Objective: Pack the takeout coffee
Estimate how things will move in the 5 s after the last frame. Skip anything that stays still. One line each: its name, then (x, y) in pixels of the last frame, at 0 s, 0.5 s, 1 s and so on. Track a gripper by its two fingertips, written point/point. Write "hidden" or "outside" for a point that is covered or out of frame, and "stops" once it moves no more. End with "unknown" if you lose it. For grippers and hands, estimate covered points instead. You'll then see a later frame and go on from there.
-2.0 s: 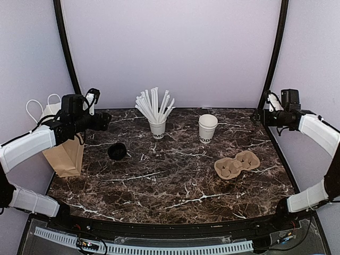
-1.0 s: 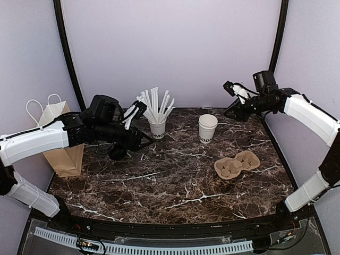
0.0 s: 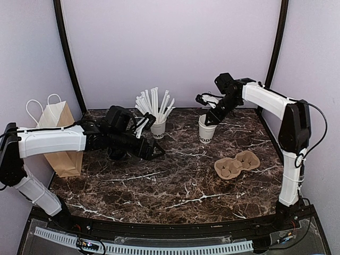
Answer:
white paper cup: (208, 127) (208, 127) (210, 128) (211, 128) (211, 128) (204, 131) (182, 139) (180, 142) (181, 145) stops
white paper cup: (207, 131) (207, 131) (209, 131) (210, 131) (210, 131) (204, 134) (182, 143) (179, 145) (180, 148) stops
robot's left gripper: (151, 148)/(164, 153) (153, 149)/(165, 155) (154, 152)/(167, 157) (155, 153)/(167, 158) (156, 153)/(168, 158) (154, 149)/(168, 152) (154, 154)/(167, 147) (160, 153)/(171, 145) (163, 151)/(174, 142) (166, 151)/(176, 142) (167, 150)/(176, 141)
robot's right gripper: (206, 124)/(210, 121) (206, 127)/(208, 125) (207, 126)/(207, 125) (207, 127)/(208, 125) (208, 126)/(209, 126) (203, 129)/(203, 129) (182, 139)/(182, 139) (179, 140)/(179, 140) (180, 143)/(180, 143) stops

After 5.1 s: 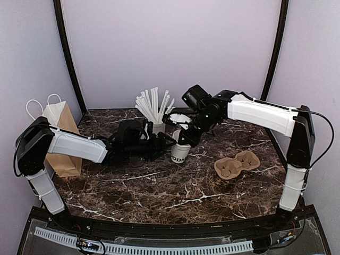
white paper cup: (181, 145) (181, 145) (183, 145) (188, 143) (191, 138) (186, 140) (181, 150) (168, 154) (168, 159) stops
white paper cup: (180, 149) (180, 149) (182, 148) (188, 147) (192, 142) (186, 144) (181, 154) (169, 158) (168, 162) stops
robot's left gripper: (166, 151)/(176, 142) (167, 151)/(175, 143) (169, 152)/(178, 144) (172, 152)/(180, 144) (175, 148)/(183, 140) (164, 158)/(174, 151) (136, 135)/(152, 133) (123, 137)/(140, 139) (137, 133)/(151, 137) (166, 136)/(177, 144) (172, 149)/(183, 154)
robot's right gripper: (180, 143)/(180, 143) (179, 143)/(179, 143) (180, 143)/(180, 143) (183, 143)/(184, 143) (185, 137)/(185, 137) (181, 128)/(181, 128) (175, 146)/(175, 145) (162, 154)/(162, 154) (167, 158)/(167, 150) (204, 133)/(207, 128) (205, 138)/(208, 134)

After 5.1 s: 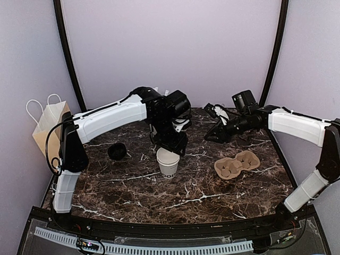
white paper cup: (168, 160) (168, 161) (167, 160) (167, 160) (166, 160) (167, 160) (169, 158) (171, 157) (174, 155) (177, 145) (171, 129)
white paper cup: (168, 164) (168, 164) (167, 163) (167, 163) (167, 164) (168, 163) (171, 161) (174, 159) (178, 158) (183, 162) (186, 162)
robot's left gripper: (172, 151)/(183, 156) (175, 157)/(182, 160) (176, 155)/(181, 157) (174, 156)/(181, 158) (174, 159)/(178, 160) (175, 158)/(176, 158) (178, 152)/(178, 152) (180, 145)/(181, 145) (181, 148)/(182, 148) (178, 142)/(179, 142) (175, 121)/(176, 122)
robot's right gripper: (205, 138)/(208, 134) (205, 139)/(207, 135) (204, 141)/(207, 138) (204, 142)/(206, 138) (204, 142)/(206, 139) (204, 143)/(206, 139) (193, 143)/(197, 141) (186, 142)/(191, 143) (182, 144)/(187, 146) (185, 145)/(194, 147) (191, 139)/(198, 140)

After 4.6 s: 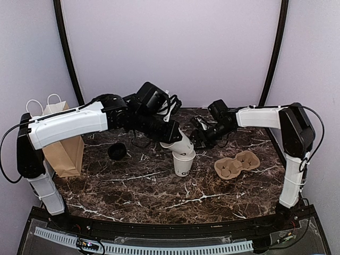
white paper cup: (177, 143) (170, 127) (139, 170) (145, 175) stops
white paper cup: (183, 163) (186, 162) (186, 162) (186, 162) (187, 161) (189, 157) (205, 134) (211, 122) stops
robot's left gripper: (180, 138)/(181, 138) (171, 121)/(172, 121) (146, 168)/(147, 169) (148, 170)/(155, 174) (143, 153)/(155, 157) (137, 147)/(149, 151) (124, 151)/(137, 153) (121, 154)/(135, 157) (117, 154)/(128, 156) (121, 149)/(128, 150) (121, 150)/(128, 151)
robot's right gripper: (186, 147)/(194, 149) (193, 137)/(199, 136) (198, 151)/(199, 144) (195, 167)/(193, 155) (192, 168)/(191, 162) (193, 159)/(193, 158) (211, 122)/(211, 121) (210, 121)/(212, 117) (212, 124)/(215, 118) (203, 152)/(205, 146) (198, 162)/(199, 156)

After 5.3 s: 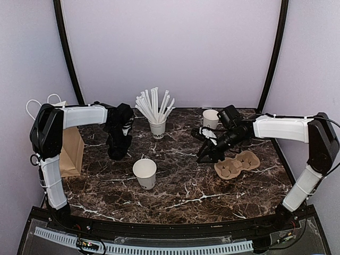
white paper cup: (145, 174) (145, 174) (145, 174) (145, 174) (145, 174) (145, 174) (145, 174) (145, 174) (145, 174) (147, 173) (152, 171)
black cup lid: (117, 150) (120, 140) (128, 115) (142, 105) (149, 103) (149, 103) (149, 103) (158, 109) (179, 125) (186, 134) (188, 139)
robot's left gripper: (121, 152)/(126, 152) (121, 151)/(123, 151) (130, 110)/(131, 110) (145, 107)/(145, 107) (148, 103)/(148, 103) (149, 104)/(149, 104) (149, 103)/(149, 103) (146, 109)/(147, 109) (128, 155)/(136, 156) (135, 160)/(138, 161) (143, 159)/(144, 159)
robot's right gripper: (198, 162)/(198, 156) (198, 163)/(198, 157) (191, 140)/(192, 133) (176, 106)/(177, 104) (158, 98)/(157, 103) (155, 97)/(153, 103) (152, 99)/(150, 105) (156, 103)/(154, 107) (181, 128)/(185, 120) (187, 140)/(190, 129) (189, 144)/(192, 133)

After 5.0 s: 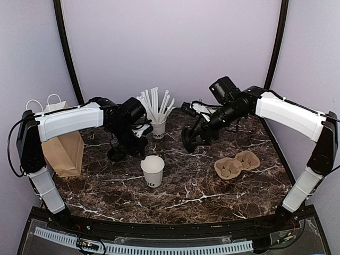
white paper cup: (152, 171) (160, 167) (163, 167) stops
black cup lid: (188, 140) (189, 151) (181, 155) (169, 157) (168, 158) (165, 157) (169, 160) (191, 158) stops
robot's left gripper: (143, 158)/(144, 158) (151, 152)/(152, 152) (153, 153)/(160, 155) (130, 145)/(138, 146) (128, 155)/(136, 155) (137, 166)/(144, 166) (145, 165)/(152, 163) (141, 162)/(148, 161) (134, 146)/(140, 145) (131, 141)/(138, 140) (130, 140)/(137, 139)
robot's right gripper: (189, 144)/(192, 133) (190, 155)/(192, 142) (182, 160)/(181, 145) (170, 162)/(169, 147) (169, 164)/(169, 149) (166, 164)/(167, 147) (162, 163)/(163, 146) (173, 148)/(174, 134) (201, 168)/(202, 159) (195, 167)/(195, 160) (195, 166)/(195, 164)

